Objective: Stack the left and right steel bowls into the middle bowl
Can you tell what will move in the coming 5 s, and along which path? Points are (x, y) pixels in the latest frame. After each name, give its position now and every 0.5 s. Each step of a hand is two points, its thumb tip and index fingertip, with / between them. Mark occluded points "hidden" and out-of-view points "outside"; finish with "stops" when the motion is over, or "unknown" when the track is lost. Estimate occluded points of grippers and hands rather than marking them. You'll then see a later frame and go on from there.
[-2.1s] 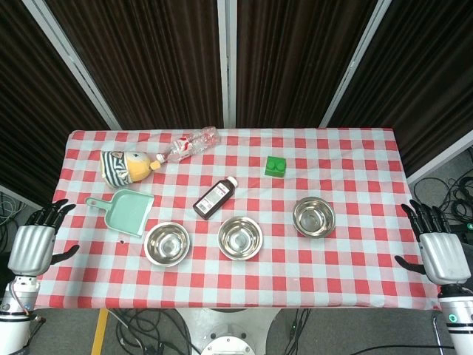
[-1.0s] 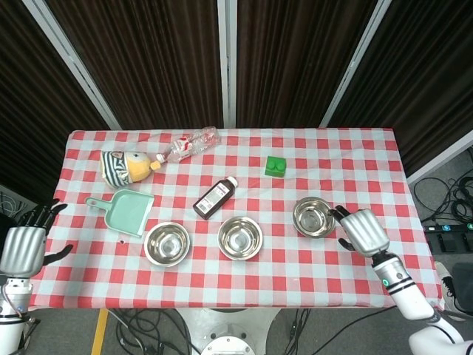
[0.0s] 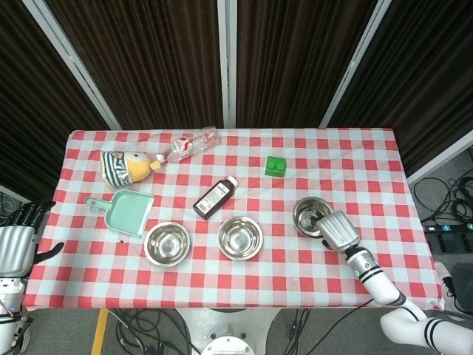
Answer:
steel bowl: (314, 217) (312, 215) (313, 214) (314, 210) (303, 207) (254, 221) (236, 237) stops
left robot hand: (64, 243)/(55, 203) (61, 243)/(53, 203) (60, 243)/(51, 202) (59, 244)/(48, 201) (57, 245)/(46, 202) (57, 248)/(47, 206) (56, 248)/(47, 208) (60, 248)/(52, 207) (81, 254)/(80, 214) (115, 269)/(125, 232) (149, 278)/(168, 249)
right robot hand: (323, 241)/(310, 218) (320, 236)/(308, 215) (317, 233)/(309, 217) (314, 230)/(306, 215) (302, 229)/(293, 213) (257, 243)/(247, 228) (252, 253)/(240, 235) (296, 240)/(273, 204) (360, 242)/(350, 192) (384, 241)/(382, 186) (391, 235)/(393, 180)

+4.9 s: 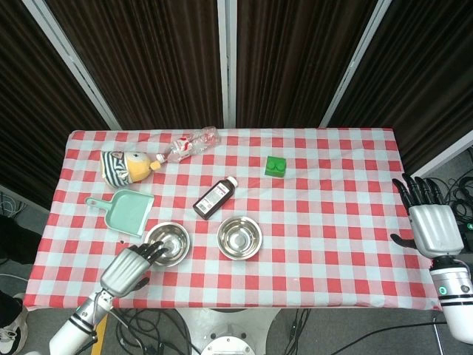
steel bowl: (167, 244) (167, 244) (167, 244) (168, 244) (170, 243) (185, 238) (218, 233) (236, 235) (238, 236) stops
left robot hand: (149, 279)/(168, 249) (151, 273)/(168, 248) (153, 269)/(169, 251) (157, 267)/(174, 252) (162, 265)/(179, 250) (177, 259)/(194, 244) (209, 254)/(230, 241) (226, 257)/(248, 243) (216, 245)/(235, 231) (186, 218)/(199, 203) (118, 220)/(121, 192)
right robot hand: (391, 235)/(392, 180) (392, 234)/(395, 179) (395, 234)/(398, 179) (396, 234)/(399, 179) (397, 233)/(401, 179) (403, 229)/(412, 173) (417, 220)/(436, 162) (427, 217)/(451, 158) (429, 216)/(454, 156) (424, 218)/(445, 158) (408, 233)/(418, 177)

